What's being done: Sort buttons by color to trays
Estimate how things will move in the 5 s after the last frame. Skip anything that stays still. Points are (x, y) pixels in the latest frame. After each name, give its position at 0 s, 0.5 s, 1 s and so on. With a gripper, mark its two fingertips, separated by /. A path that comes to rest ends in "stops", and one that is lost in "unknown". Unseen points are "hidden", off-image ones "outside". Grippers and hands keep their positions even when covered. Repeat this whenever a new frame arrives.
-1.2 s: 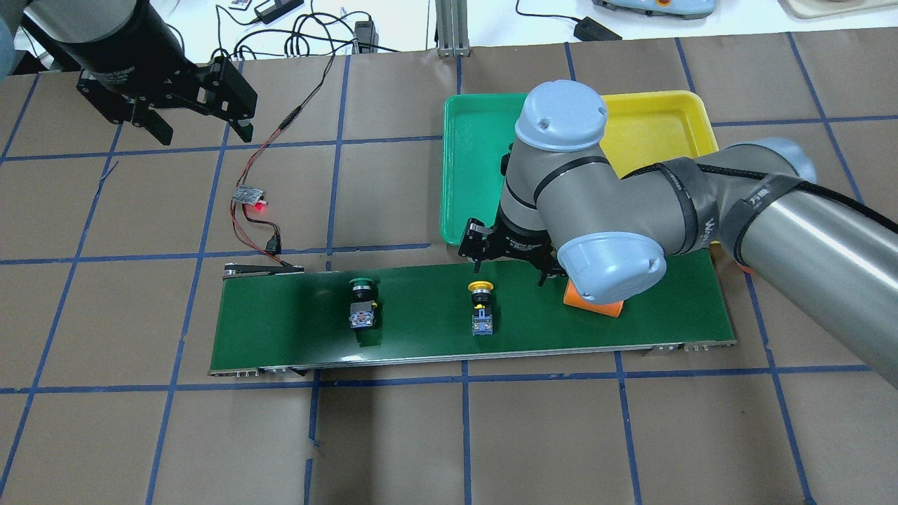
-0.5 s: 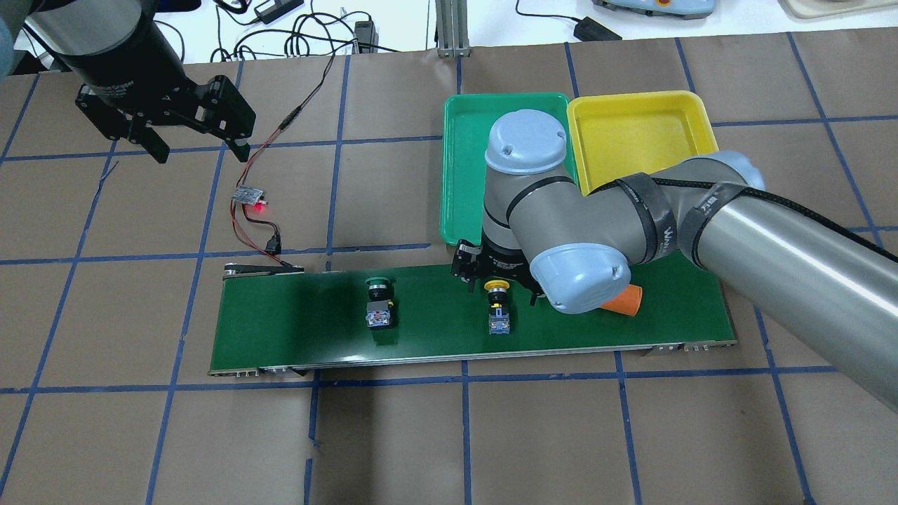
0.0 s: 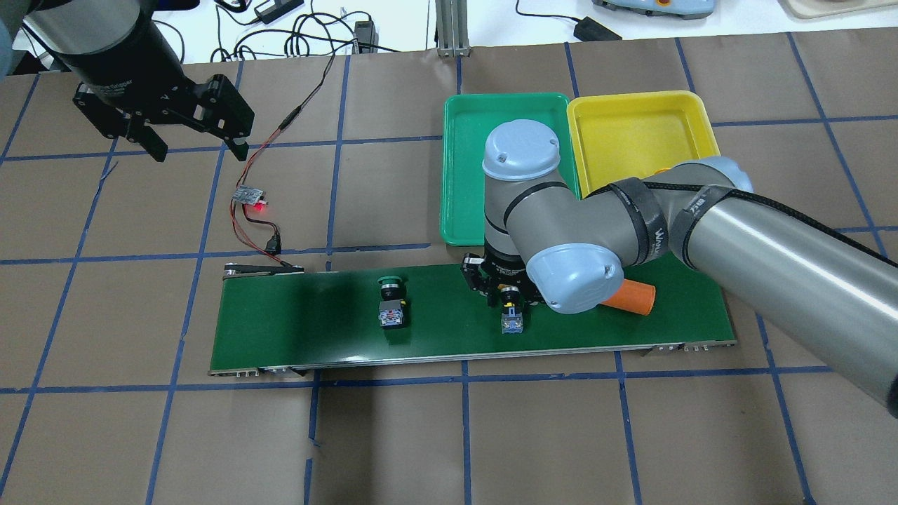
yellow push button: (511, 307) (548, 268) (581, 232) (605, 203) (617, 182) (617, 182) (617, 182) (617, 182) hidden hidden (617, 182)
green push button: (391, 302) (403, 301) (415, 300) (427, 299) (440, 299) (452, 298) (464, 297) (476, 297) (487, 296) (498, 296) (512, 295)
plain orange cylinder: (624, 295) (636, 293) (648, 292) (661, 291) (674, 290) (686, 289) (698, 289) (713, 287) (730, 285) (785, 324) (790, 328)
robot's right gripper: (492, 299)/(529, 307) (514, 282)/(534, 286) (598, 203)/(618, 206) (621, 159)/(640, 161) (609, 165)/(648, 171) (621, 161)/(682, 169) (621, 205)/(691, 217) (598, 231)/(667, 243) (556, 236)/(621, 243) (516, 256)/(576, 262) (500, 278)/(557, 287)

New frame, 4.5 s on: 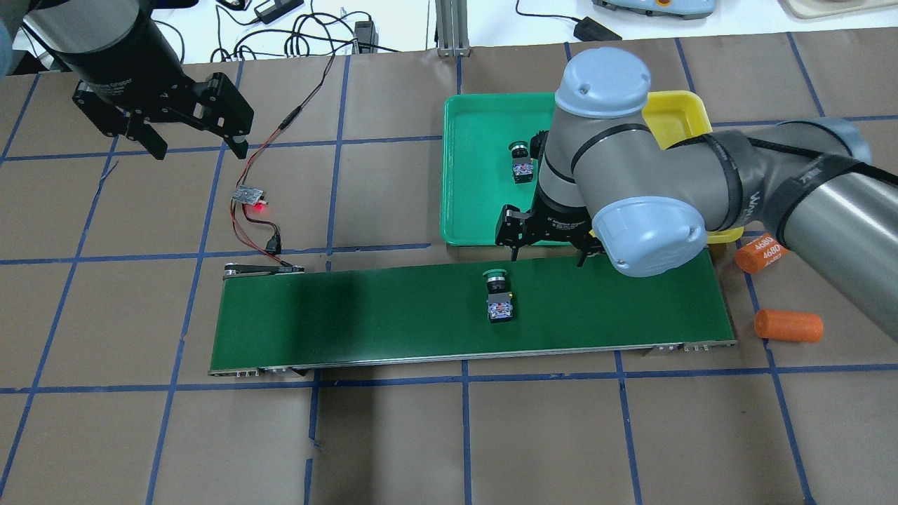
green push button: (498, 296) (512, 295) (524, 294) (533, 282) (545, 239) (553, 180) stops
robot's right gripper: (516, 257)/(575, 263) (499, 279)/(556, 288) (497, 292)/(550, 298) (523, 292)/(547, 294) (538, 227)/(562, 229) (541, 177)/(563, 180) (525, 167)/(569, 173) (544, 169)/(602, 176) (627, 218)/(704, 226) (636, 219)/(715, 227) (639, 216)/(719, 222)

